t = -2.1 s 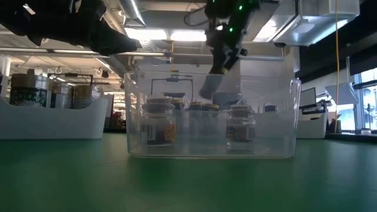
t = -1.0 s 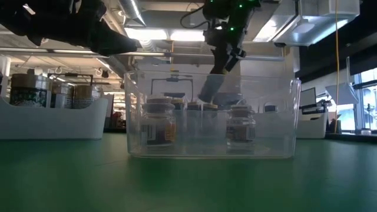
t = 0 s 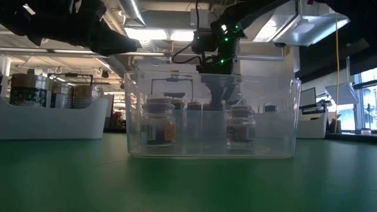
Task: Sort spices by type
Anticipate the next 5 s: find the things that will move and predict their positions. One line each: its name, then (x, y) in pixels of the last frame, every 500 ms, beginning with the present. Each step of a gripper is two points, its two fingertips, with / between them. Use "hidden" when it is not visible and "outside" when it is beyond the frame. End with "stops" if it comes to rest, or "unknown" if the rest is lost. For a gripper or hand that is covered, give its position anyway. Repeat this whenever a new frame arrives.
robot's right gripper: (216, 107)/(224, 105) (218, 97)/(228, 93) (246, 73)/(254, 72) (268, 65)/(273, 66) (341, 69)/(351, 69) outside outside outside outside outside (353, 108)/(347, 107)

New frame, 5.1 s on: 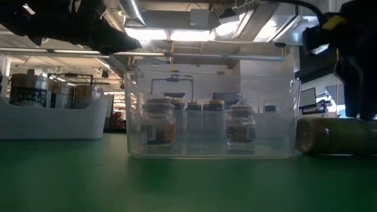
green spice bottle with black lid: (340, 137) (333, 136) (323, 134) (325, 108) (311, 93) (295, 83) (293, 82) (289, 80) (285, 80) (286, 77) (286, 72)
robot's left gripper: (137, 46)/(135, 41) (137, 45)/(136, 40) (138, 44)/(137, 39) (140, 47)/(138, 42) (149, 49)/(148, 41) (194, 55)/(194, 53) (254, 49)/(254, 49) (273, 61)/(273, 61) (268, 81)/(268, 81) (269, 80)/(269, 80) (265, 73)/(265, 73)
robot's right gripper: (366, 119)/(353, 116) (365, 151)/(332, 136) (364, 161)/(341, 148) (375, 132)/(362, 125) (321, 99)/(321, 97) (313, 99)/(314, 98) (310, 98)/(310, 97) (308, 97)/(309, 97) (300, 76)/(301, 77) (294, 75)/(296, 76) (283, 61)/(287, 63)

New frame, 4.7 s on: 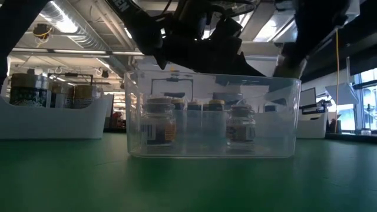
green spice bottle with black lid: (286, 75) (286, 70) (285, 73) (283, 83) (281, 94) (277, 109) (275, 113) (273, 117) stops
white plastic bin: (290, 125) (290, 125) (290, 125) (290, 125) (290, 125) (290, 125) (292, 122) (294, 120) (297, 122) (296, 125) (296, 125)
robot's left gripper: (269, 79)/(269, 79) (252, 62)/(252, 62) (202, 51)/(202, 51) (162, 62)/(162, 62) (159, 67)/(159, 67) stops
robot's right gripper: (288, 68)/(291, 70) (286, 63)/(289, 64) (283, 71)/(289, 68) (284, 67)/(293, 62) (276, 90)/(287, 87) (270, 108)/(281, 107) (268, 115)/(279, 114) (264, 115)/(282, 114) (265, 115)/(283, 112) (261, 106)/(278, 103) (275, 99)/(293, 96)

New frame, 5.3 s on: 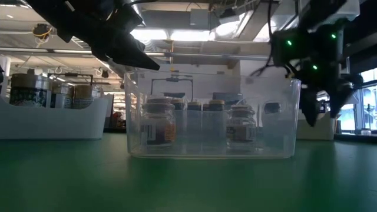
robot's left gripper: (159, 68)/(159, 68) (159, 67)/(159, 67) (159, 67)/(159, 67) (159, 67)/(159, 67) (159, 67)/(159, 67) (161, 62)/(161, 62) (162, 58)/(162, 58) stops
robot's right gripper: (309, 124)/(331, 117) (311, 136)/(333, 128) (307, 132)/(326, 122) (306, 127)/(323, 117) (329, 99)/(346, 97) outside outside outside outside outside outside

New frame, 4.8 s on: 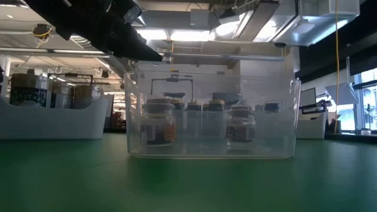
dark spice bottle with yellow lid: hidden hidden (371, 96) (308, 81) (238, 57) (204, 57) (198, 83) (200, 105) (199, 111) (197, 115) (196, 117)
robot's right gripper: outside outside outside (303, 52)/(315, 59) (234, 53)/(243, 58) (204, 51)/(213, 56) (196, 73)/(205, 75) (199, 98)/(208, 98) (198, 105)/(208, 104) (197, 111)/(208, 109) (193, 103)/(206, 103)

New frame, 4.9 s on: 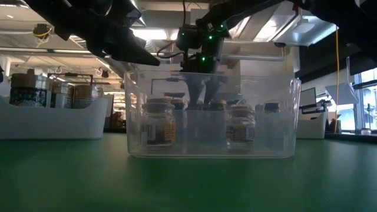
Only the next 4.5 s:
robot's left gripper: (159, 63)/(159, 63) (159, 62)/(158, 62) (160, 60)/(160, 60) (161, 58)/(161, 58) (166, 35)/(166, 35) (169, 17)/(169, 17) (167, 28)/(167, 28) stops
robot's right gripper: (193, 106)/(206, 105) (202, 92)/(212, 91) (232, 51)/(235, 56) (313, 3)/(302, 21) outside outside outside outside outside outside

